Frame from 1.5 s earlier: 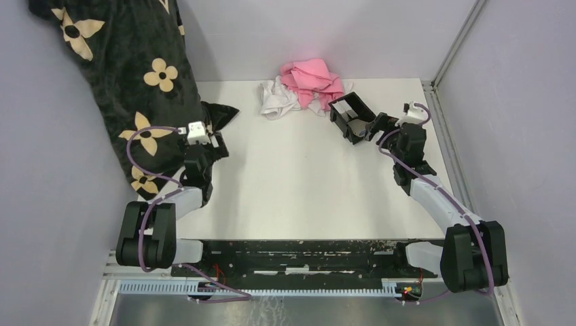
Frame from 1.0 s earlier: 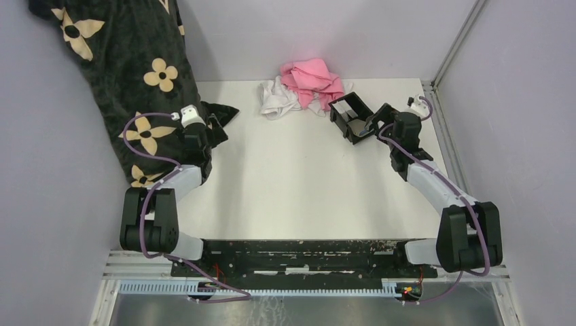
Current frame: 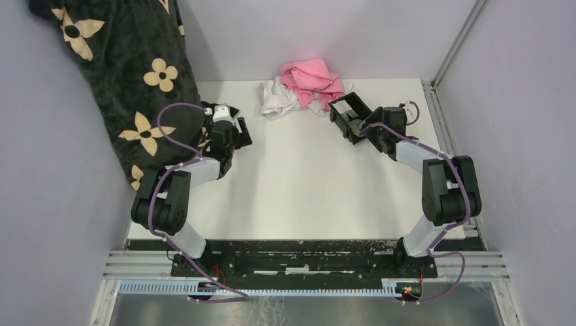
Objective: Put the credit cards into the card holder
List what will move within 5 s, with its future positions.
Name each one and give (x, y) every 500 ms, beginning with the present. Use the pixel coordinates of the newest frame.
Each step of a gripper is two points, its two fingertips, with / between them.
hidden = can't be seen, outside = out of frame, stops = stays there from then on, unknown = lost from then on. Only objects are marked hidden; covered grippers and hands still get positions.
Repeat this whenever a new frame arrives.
grey card holder: (358, 127) (358, 127) (358, 127) (358, 126) (358, 126) (360, 123) (365, 118) (345, 153) (339, 158) (320, 154) (308, 170)
robot's left gripper: (227, 136)/(246, 131) (229, 135)/(248, 131) (229, 134)/(248, 130) (230, 134)/(248, 130) (230, 136)/(248, 131) (232, 134)/(250, 130) (239, 128)/(257, 125) (251, 135)/(269, 134) (258, 137)/(275, 133) (250, 140)/(269, 134) (247, 140)/(266, 134)
robot's right gripper: (360, 125)/(372, 138) (358, 127)/(367, 138) (358, 127)/(366, 137) (358, 125)/(365, 134) (359, 128)/(363, 133) (364, 129)/(364, 129) (370, 123)/(370, 123) (352, 161)/(352, 161) (345, 164)/(345, 164) (321, 160)/(321, 160) (309, 178)/(312, 175)

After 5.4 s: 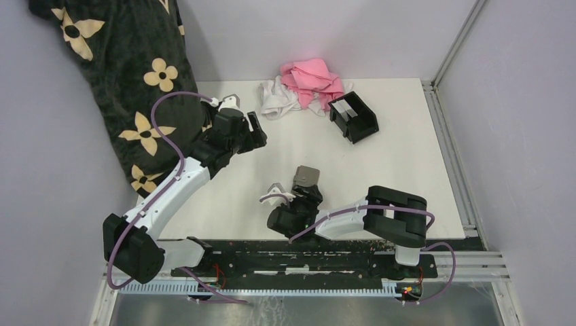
robot's left gripper: (246, 141)/(265, 136) (256, 141)/(274, 136) (286, 139)/(298, 136) (298, 144)/(303, 143) (302, 150)/(302, 150) (304, 155)/(304, 155) (295, 157)/(295, 157) (287, 163)/(287, 163) (285, 171)/(285, 171) (293, 181)/(293, 181) (288, 177)/(288, 177)
robot's right gripper: (304, 195)/(314, 184) (306, 198)/(313, 194) (313, 200)/(313, 200) (315, 196)/(315, 196) (308, 195)/(308, 195) (313, 188)/(313, 188) (319, 179)/(319, 179) (319, 167)/(319, 167) (316, 157)/(316, 157) (312, 151)/(312, 151) (313, 142)/(320, 142)

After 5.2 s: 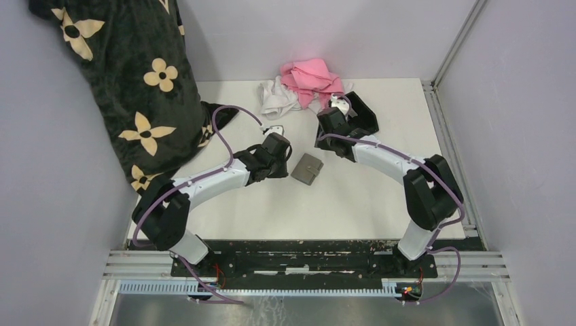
robot's left gripper: (280, 170)/(285, 170) (282, 166)/(288, 166) (283, 165)/(289, 165) (287, 169)/(291, 169) (288, 174)/(292, 174) (287, 179)/(291, 178) stops
robot's right gripper: (319, 140)/(327, 141) (329, 164)/(333, 164) (327, 169)/(328, 169) (323, 168)/(324, 168) (320, 166)/(321, 166) (317, 160)/(326, 160) (301, 160)/(312, 159) (303, 167)/(313, 165) stops

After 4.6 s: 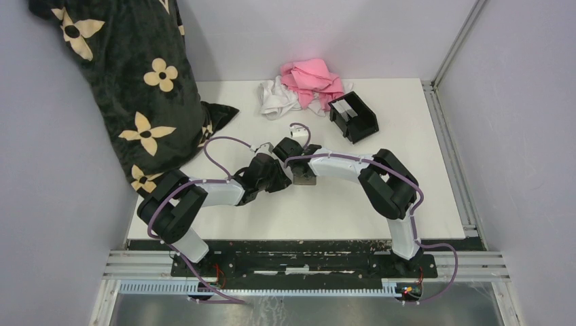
robot's left gripper: (287, 182)/(291, 181) (287, 182)/(290, 181) (286, 182)/(290, 181) (294, 174)/(300, 172) (299, 176)/(305, 175) (299, 174)/(303, 173) (302, 173)/(304, 171) (302, 171)/(304, 170) (298, 172)/(300, 171) (291, 176)/(295, 173) (281, 178)/(286, 176)
robot's right gripper: (304, 169)/(312, 168) (309, 170)/(313, 170) (311, 173)/(313, 173) (312, 174)/(313, 174) (312, 174)/(313, 174) (314, 174)/(314, 174) (318, 174)/(318, 174) (328, 175)/(328, 175) (340, 176)/(340, 176) (343, 177)/(351, 178) (342, 161)/(356, 164)

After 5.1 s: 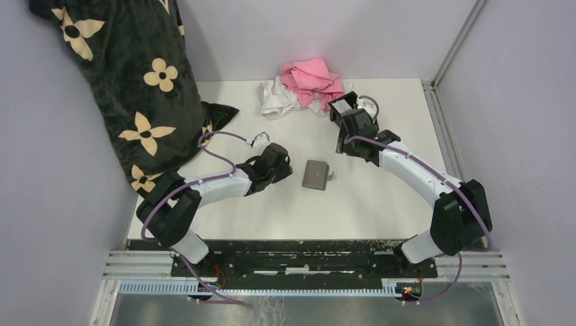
robot's left gripper: (283, 171)/(290, 167) (310, 126)/(318, 121) (315, 124)/(322, 120) (323, 125)/(329, 121) (328, 120)/(334, 116) stops
robot's right gripper: (342, 147)/(359, 149) (350, 110)/(366, 113) (345, 100)/(359, 103) (347, 98)/(359, 101) (343, 100)/(354, 103) (344, 101)/(352, 103) (346, 102)/(351, 103) (348, 103)/(352, 104) (348, 102)/(351, 103) (352, 104)/(354, 104) (357, 104)/(357, 104)

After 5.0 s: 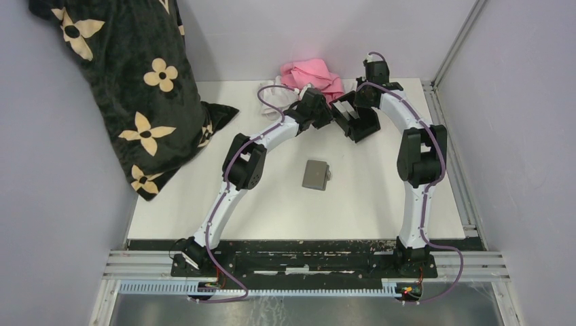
black credit card: (351, 104) (355, 108) (369, 120) (350, 162) (336, 179) (330, 179) (326, 178) (324, 176) (322, 175) (320, 166) (322, 157)
robot's left gripper: (331, 122)/(337, 118) (327, 128)/(333, 124) (316, 127)/(323, 123) (319, 152)/(326, 151) (328, 165)/(333, 167) (325, 171)/(329, 174) (322, 173)/(326, 174) (323, 175)/(323, 175) (321, 169)/(321, 169) (317, 163)/(317, 163) (320, 153)/(320, 153)
robot's right gripper: (357, 104)/(357, 104) (366, 108)/(366, 108) (377, 115)/(377, 115) (357, 157)/(357, 157) (345, 174)/(345, 174) (338, 174)/(338, 174) (335, 173)/(335, 173) (334, 172)/(334, 172) (338, 158)/(345, 161) (335, 164)/(343, 166) (330, 161)/(336, 163)

